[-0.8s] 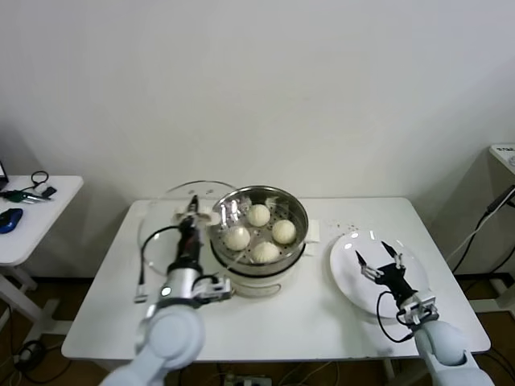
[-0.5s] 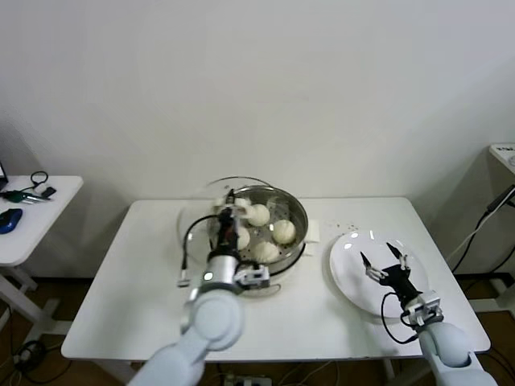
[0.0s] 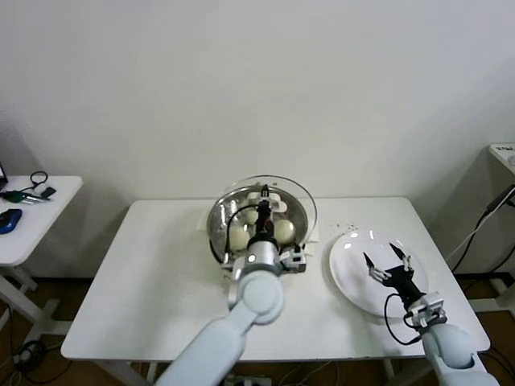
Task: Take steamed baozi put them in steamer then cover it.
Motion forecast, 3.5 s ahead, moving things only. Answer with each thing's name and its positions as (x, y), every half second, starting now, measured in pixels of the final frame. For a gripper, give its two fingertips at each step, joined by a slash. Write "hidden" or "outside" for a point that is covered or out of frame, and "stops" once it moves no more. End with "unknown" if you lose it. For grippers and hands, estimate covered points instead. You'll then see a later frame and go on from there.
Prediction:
glass lid with white handle: (267, 217) (262, 223) (259, 225) stops
robot's left gripper: (264, 185)/(265, 187) (263, 190)/(263, 192) (259, 192)/(259, 194) (258, 194)/(258, 196) (259, 195)/(259, 198) (256, 189)/(257, 206) (251, 187)/(255, 211) (228, 191)/(237, 216)

